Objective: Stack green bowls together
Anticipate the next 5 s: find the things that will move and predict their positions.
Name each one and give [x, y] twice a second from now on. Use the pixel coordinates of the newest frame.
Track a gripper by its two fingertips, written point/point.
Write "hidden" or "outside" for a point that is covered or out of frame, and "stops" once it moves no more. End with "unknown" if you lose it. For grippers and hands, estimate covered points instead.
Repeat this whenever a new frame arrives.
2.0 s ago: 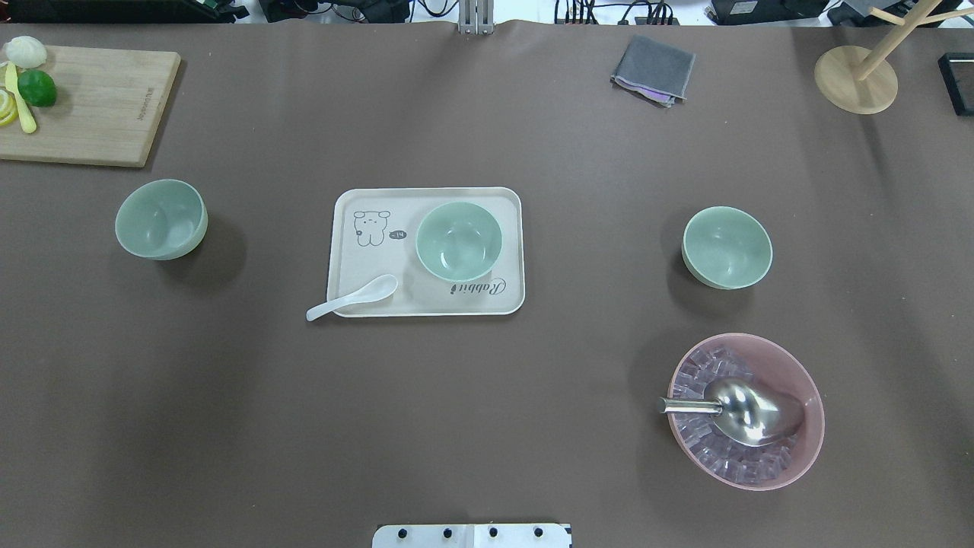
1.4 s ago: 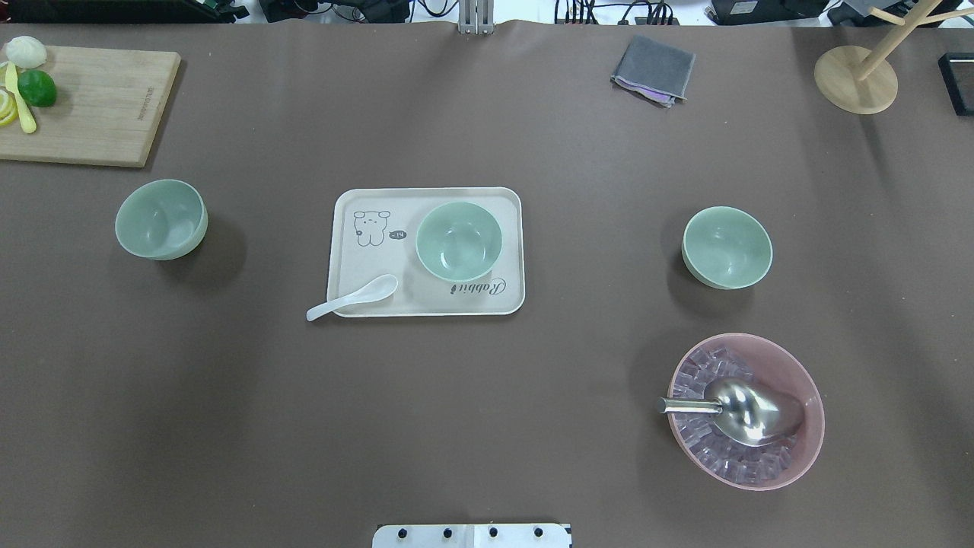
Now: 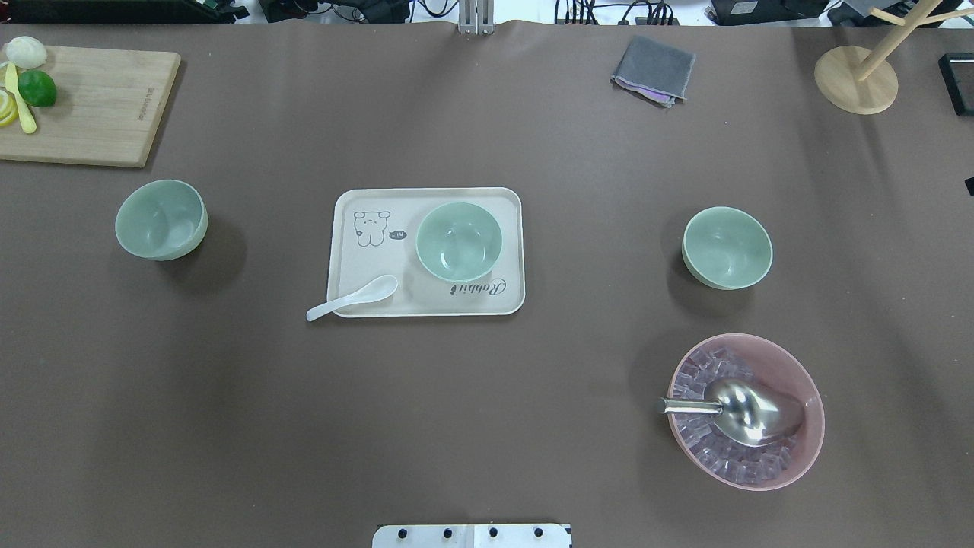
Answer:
green bowl: [161, 219] [161, 219] [161, 219] [161, 219] [161, 219] [162, 219] [163, 219] [163, 221] [165, 221] [167, 220] [190, 193]
robot's left gripper: outside [9, 167]/[60, 184] [59, 198]/[112, 206] [85, 208]/[134, 215] [113, 213]/[147, 219] [123, 216]/[141, 220] [123, 216]/[139, 219] [123, 214]/[136, 217] [125, 214]/[132, 216] [127, 211]/[130, 211] [145, 185]/[147, 185]
robot's right gripper: outside [881, 198]/[941, 191] [848, 211]/[911, 208] stops

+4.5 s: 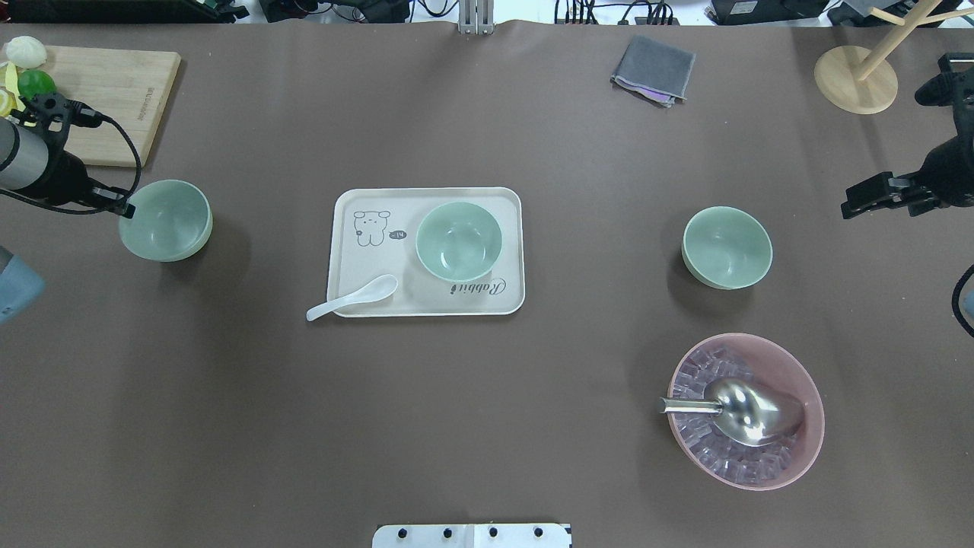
green bowl: [166, 221] [189, 194] [287, 190] [400, 216] [448, 229] [459, 233] stops
robot's left gripper: [127, 211]/[129, 212] [143, 186]/[146, 187] [241, 187]/[243, 187] [351, 219]/[354, 218] [404, 234]/[407, 233] [412, 238]/[415, 237] stops
robot's right gripper: [846, 212]/[909, 209] [843, 214]/[904, 210] [838, 225]/[898, 219] [825, 234]/[883, 227] [820, 238]/[877, 232] stops

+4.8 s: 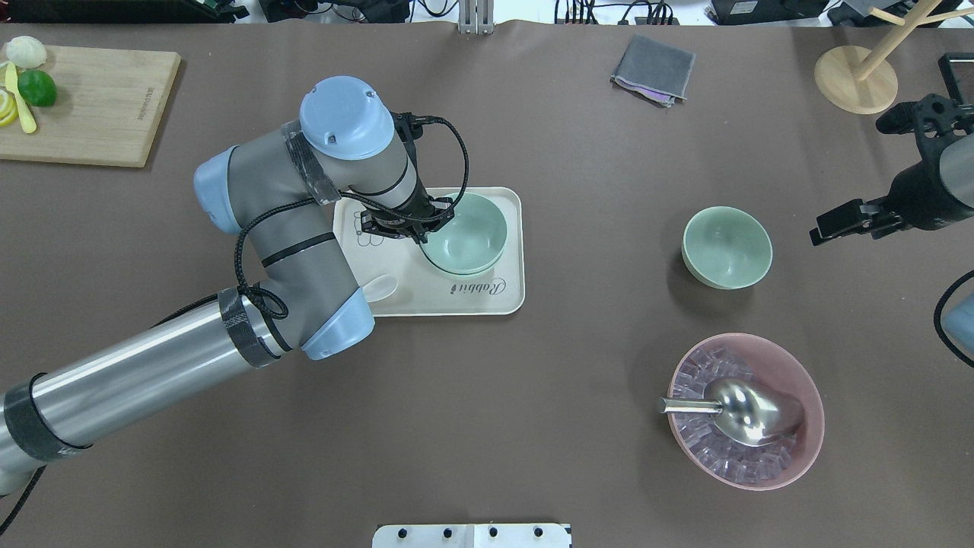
robot's left gripper: [419, 236]/[422, 236] [418, 236]/[421, 236] [409, 235]/[435, 231] [367, 216]/[425, 211] [235, 148]/[299, 159] [16, 137]/[79, 156] outside stops
robot's right gripper: [814, 238]/[871, 232] [814, 238]/[870, 232] [813, 238]/[869, 232] [816, 232]/[873, 226] [808, 206]/[868, 196] [797, 201]/[856, 194] [770, 215]/[827, 216] [747, 243]/[786, 246] [754, 252]/[777, 254] [761, 256]/[778, 257] [761, 260]/[774, 260]

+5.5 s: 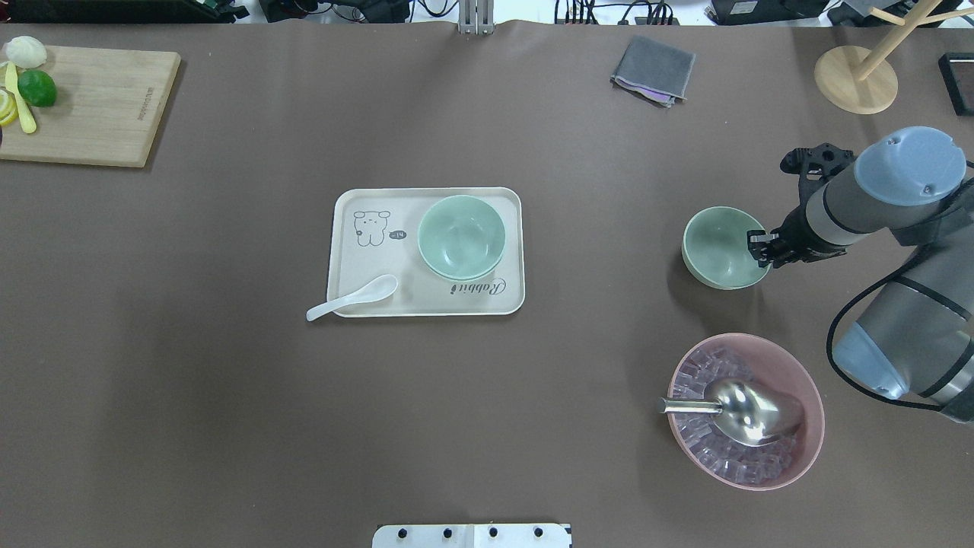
green bowl: [727, 248] [724, 253] [709, 251] [632, 215] [537, 198] [473, 202] [451, 208] [458, 221] [460, 224] stops
robot's right gripper: [761, 260]/[774, 261] [763, 260]/[769, 260] [751, 251]/[754, 251] [681, 209]/[684, 209] [583, 204]/[586, 205] [508, 205]/[511, 205] [496, 212]/[499, 213] [503, 225]/[506, 225] [505, 229]/[508, 230] stops

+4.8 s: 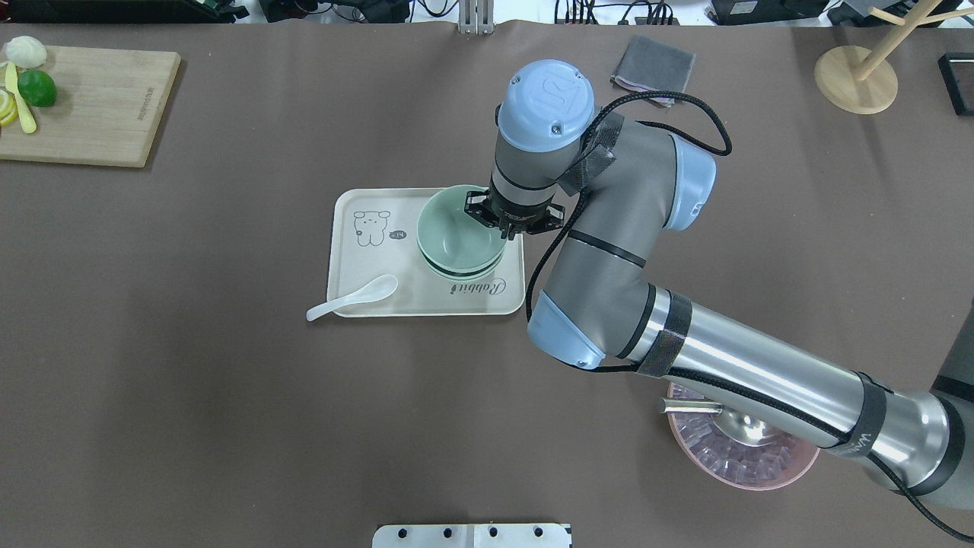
robot's right gripper: [507, 231]/[510, 232] [503, 232]/[506, 232] [503, 237]/[506, 237] [506, 240]/[509, 240] [495, 237]/[508, 239] [476, 214]/[530, 225] [543, 164]/[600, 180] [688, 138]/[749, 144] [860, 189]/[924, 185] outside outside

